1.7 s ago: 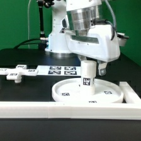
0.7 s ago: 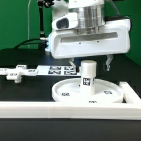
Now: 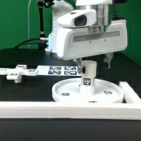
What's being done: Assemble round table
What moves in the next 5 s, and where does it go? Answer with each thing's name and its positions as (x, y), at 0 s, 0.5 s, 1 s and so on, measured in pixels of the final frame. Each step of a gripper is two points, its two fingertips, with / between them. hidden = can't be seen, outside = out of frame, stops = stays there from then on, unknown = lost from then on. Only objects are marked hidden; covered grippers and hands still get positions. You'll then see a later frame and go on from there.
gripper: (84, 73)/(104, 69) (86, 74)/(99, 69) (92, 75)/(93, 70) (93, 76)/(87, 70) (96, 76)/(82, 70) (92, 75)/(83, 71) (88, 75)/(84, 71) (83, 75)/(87, 71) (80, 74)/(90, 71) (81, 73)/(94, 72) (81, 73)/(96, 73)

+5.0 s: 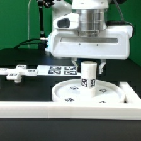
gripper: (81, 73)/(96, 73) (84, 72)/(97, 74) (85, 69)/(107, 71) (82, 64)/(105, 65) (70, 63)/(93, 62) (38, 65)/(61, 63) (34, 68)/(57, 65) (22, 66)/(44, 62) (13, 67)/(34, 63) outside/(20, 64) (0, 67)/(20, 63)

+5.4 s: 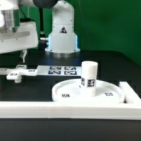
gripper: outside/(18, 63) (4, 69)/(23, 65) (6, 71)/(24, 66) (9, 73)/(26, 68) (8, 74)/(25, 69) (10, 73)/(23, 69) (13, 70)/(18, 69) (17, 70)/(17, 70) (11, 68)/(20, 66) (4, 69)/(24, 65) (2, 67)/(24, 65)

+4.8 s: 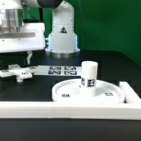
gripper: (1, 67)/(23, 65) (2, 67)/(24, 65) (1, 66)/(22, 65) (2, 66)/(23, 66) (6, 67)/(25, 68) (5, 69)/(25, 69) (8, 70)/(28, 70) (9, 72)/(29, 72) (9, 71)/(29, 72) (4, 70)/(24, 69) (5, 72)/(25, 71)

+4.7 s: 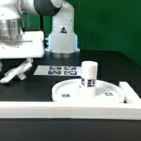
white cross-shaped table base: (17, 71) (17, 71) (18, 71) (18, 71) (18, 71) (18, 71) (18, 71) (18, 71) (18, 70) (18, 70) (25, 67)
gripper: (4, 71)/(24, 70) (5, 72)/(25, 71) (12, 63)/(31, 58) (12, 63)/(30, 57) (9, 68)/(28, 60) (8, 70)/(27, 62) (8, 72)/(26, 64) (8, 73)/(27, 66) (9, 75)/(27, 67) (11, 75)/(26, 68) (15, 73)/(28, 68)

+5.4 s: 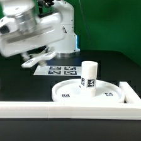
white cross-shaped table base: (39, 58) (78, 56) (75, 56) (80, 50) (84, 44) (88, 39) (89, 46) (90, 50) (90, 51) (90, 52) (88, 52)
gripper: (33, 61)/(46, 57) (68, 56)/(82, 53) (68, 60)/(82, 57) (74, 48)/(90, 45) (75, 47)/(90, 44) (78, 41)/(93, 38) (83, 47)/(94, 45) (83, 50)/(94, 47) (86, 54)/(96, 51) (85, 54)/(96, 52) (81, 54)/(92, 51)

